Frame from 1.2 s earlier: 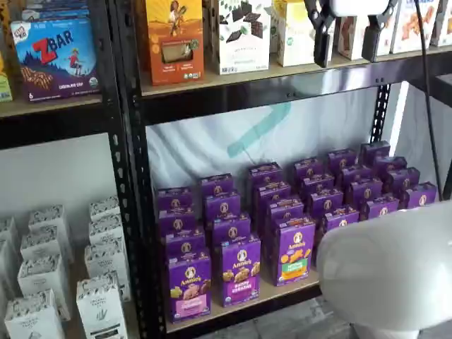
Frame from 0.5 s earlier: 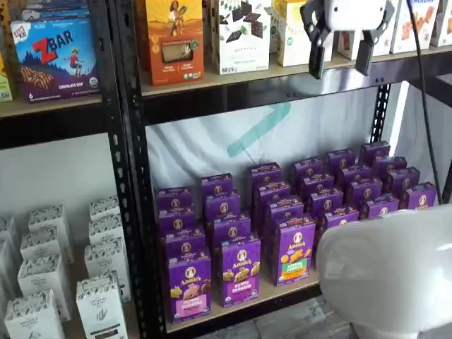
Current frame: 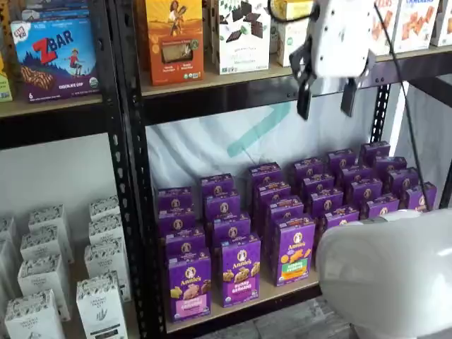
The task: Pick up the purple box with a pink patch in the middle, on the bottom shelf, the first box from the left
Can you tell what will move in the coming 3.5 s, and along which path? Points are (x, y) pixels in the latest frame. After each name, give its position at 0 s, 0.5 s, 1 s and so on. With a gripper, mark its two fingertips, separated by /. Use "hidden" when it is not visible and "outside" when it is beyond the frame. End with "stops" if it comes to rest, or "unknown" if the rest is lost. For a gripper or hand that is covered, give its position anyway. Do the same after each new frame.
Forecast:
white gripper with black fingers: (303, 119)/(347, 116) (286, 167)/(328, 162) (269, 214)/(309, 209) (258, 248)/(295, 242) (248, 269)/(284, 263) (237, 281)/(271, 275) (225, 281)/(258, 276) (220, 280)/(252, 275)

